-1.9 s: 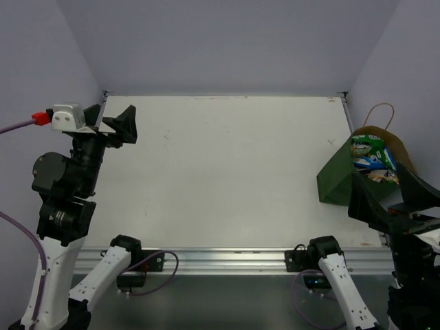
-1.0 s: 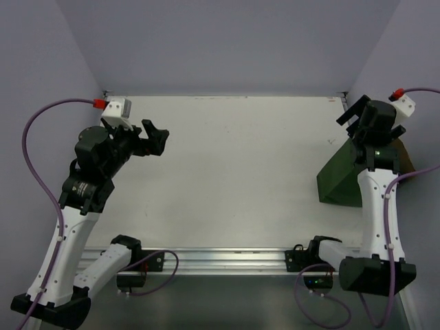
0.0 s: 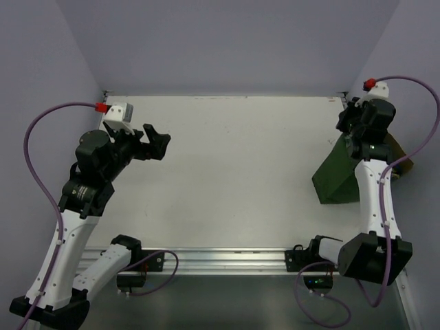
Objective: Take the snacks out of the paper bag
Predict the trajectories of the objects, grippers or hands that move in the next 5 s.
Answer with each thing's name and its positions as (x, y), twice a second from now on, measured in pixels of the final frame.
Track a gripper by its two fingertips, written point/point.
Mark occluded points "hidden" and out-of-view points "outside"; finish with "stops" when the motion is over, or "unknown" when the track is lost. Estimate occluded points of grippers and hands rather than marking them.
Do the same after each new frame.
green paper bag: (359, 166) (306, 138) (285, 150) (282, 155) (281, 156) (281, 156) (282, 156) (287, 159) (286, 160) stops
blue Burts sea salt crisp bag: hidden hidden (283, 139) (282, 147) (281, 149) (281, 149) (281, 150) (283, 163) stops
blue M&M's packet: hidden hidden hidden hidden (279, 147) (279, 147) (279, 148) (283, 159) (283, 158) (284, 162) hidden
navy and white crisp bag: hidden hidden hidden (296, 142) (296, 142) (296, 142) (295, 143) (293, 151) (292, 152) stops
green Fox's candy bag: hidden (283, 124) (276, 131) (273, 136) (272, 138) (272, 138) (272, 139) (272, 151) (272, 151) hidden hidden
green Fox's candy bag: hidden hidden (274, 145) (270, 152) (269, 155) (269, 155) (269, 157) (271, 176) (270, 176) (271, 179) (270, 180)
small blue and white snack packet: hidden (278, 123) (273, 127) (269, 132) (268, 133) (268, 133) (268, 135) (265, 151) hidden hidden hidden
robot's left gripper: (144, 132)/(169, 136) (145, 132)/(171, 136) (148, 130)/(173, 133) (150, 130)/(174, 134) (151, 131)/(175, 134) (150, 131)/(175, 135) (153, 130)/(178, 134) (198, 121)/(220, 129) (256, 149)/(275, 158) (268, 157)/(281, 161) (276, 160)/(292, 165)
robot's right gripper: (341, 114)/(341, 114) (269, 135)/(269, 135) (268, 138)/(268, 138) (266, 148)/(271, 144) (282, 139)/(304, 129) (302, 128)/(320, 128) (308, 134)/(308, 134) (303, 131)/(303, 131) (302, 135)/(302, 135) (300, 137)/(300, 137) (299, 138)/(299, 138)

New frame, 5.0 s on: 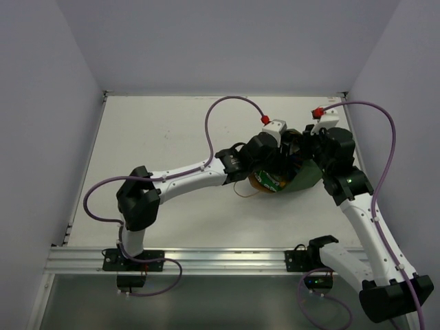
blue Burts sea salt crisp bag: (285, 166) (283, 166) (236, 150) (233, 157) (246, 201) (229, 227) (223, 232) stops
blue M&M's packet: hidden hidden (208, 124) (223, 132) (266, 153) (261, 146) (213, 139) (172, 151) (163, 158) hidden (164, 160)
navy and white crisp bag: (292, 155) (290, 156) (281, 161) (279, 162) (277, 163) (276, 164) (275, 165) (274, 168) (274, 168) (274, 169) (279, 171)
robot's left gripper: (276, 160)/(290, 165) (284, 160)/(284, 160) (222, 126)/(222, 126) (219, 131)/(219, 131) (271, 151)/(271, 151) (267, 148)/(267, 148) (221, 128)/(221, 128) (156, 143)/(166, 139) (172, 145)/(193, 140) (224, 157)/(245, 155) (263, 167)/(278, 168)
robot's right gripper: (299, 137)/(299, 137) (296, 138)/(296, 138) (297, 138)/(297, 138) (296, 137)/(296, 137) (293, 138)/(293, 138) (292, 139)/(292, 139) (291, 139)/(291, 139) (290, 143)/(290, 143) stops

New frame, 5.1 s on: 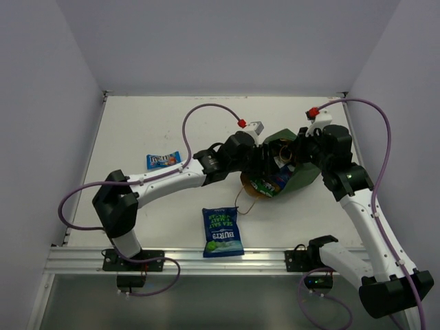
navy and white crisp bag: (280, 171) (279, 170) (280, 168) (264, 147) (209, 108) (221, 135) (210, 140) stops
robot's left gripper: (264, 170)/(279, 171) (257, 171)/(276, 172) (271, 171)/(279, 171) (257, 145)/(257, 145) (204, 104)/(204, 104) (205, 134)/(219, 133) (228, 136)/(248, 144) (253, 168)/(271, 180) (258, 161)/(271, 167) (270, 166)/(277, 170) (268, 164)/(271, 165)

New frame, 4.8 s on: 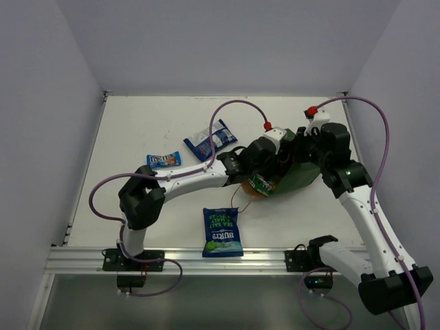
green Fox's candy bag: hidden (267, 159) (215, 126) (173, 109) (157, 127) (151, 137) stops
robot's left gripper: (271, 164)/(277, 167) (267, 164)/(267, 164) (247, 132)/(247, 132) (160, 99)/(160, 99) (145, 130)/(157, 124) (193, 131)/(214, 132) (256, 168)/(273, 180) (259, 161)/(277, 171) (255, 159)/(273, 167) (270, 157)/(281, 162) (269, 159)/(269, 159)

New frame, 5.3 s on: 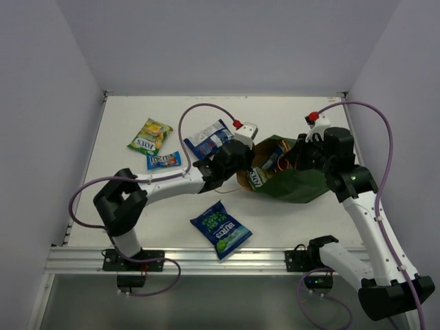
green paper bag: (284, 169) (284, 169) (285, 169) (287, 168) (298, 167) (291, 166) (281, 165) (277, 165) (271, 168) (266, 170) (267, 170)
green Fox's candy bag: (260, 178) (262, 179) (263, 179) (259, 169) (222, 143) (183, 176) (178, 183) stops
small blue and white snack packet: (272, 159) (272, 159) (272, 159) (276, 160) (292, 161) (281, 160) (265, 159) (259, 159) (259, 158) hidden hidden
red snack bag: (283, 165) (283, 165) (283, 165) (285, 165) hidden hidden (279, 164) (274, 165) (272, 165) stops
robot's left gripper: (254, 154)/(254, 154) (247, 161)/(261, 166) (251, 178)/(260, 180) (255, 160)/(255, 160) (217, 132)/(217, 132) (183, 182)/(192, 181) (202, 160)/(221, 163) (248, 158)/(266, 165) (251, 165)/(269, 171) (250, 163)/(268, 169) (246, 157)/(261, 162)
robot's right gripper: (286, 154)/(286, 154) (286, 154)/(286, 154) (286, 154)/(286, 154) (288, 155)/(288, 155) (299, 154)/(299, 154) (293, 155)/(293, 155) (281, 145)/(281, 145) (277, 147)/(277, 147) (277, 149)/(277, 149) (274, 152)/(274, 152) (272, 154)/(272, 154)

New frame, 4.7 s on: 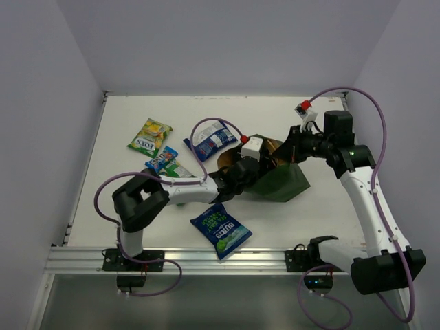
green paper bag: (265, 170) (267, 171) (269, 169) (290, 163) (296, 167) (285, 168) (277, 170) stops
small blue and white snack packet: hidden hidden (253, 154) (248, 152) (229, 169) (228, 176) stops
red snack bag: (269, 166) (269, 166) (265, 164) (283, 156) (294, 163) (281, 166) (272, 171) (271, 171) stops
robot's left gripper: (247, 160)/(265, 166) (253, 159)/(254, 159) (249, 153)/(249, 153) (241, 151)/(241, 151) (223, 167)/(223, 167) (226, 144)/(244, 150) (256, 162)/(269, 164) (266, 157)/(284, 154) (256, 159)/(272, 156) (260, 151)/(277, 147) (268, 150)/(278, 147)
robot's right gripper: (273, 154)/(273, 154) (273, 155)/(273, 155) (277, 154)/(277, 154) (296, 147)/(296, 147) (297, 155)/(297, 155) (291, 154)/(291, 154) (285, 151)/(285, 151) (284, 154)/(284, 154) (281, 156)/(281, 156) stops

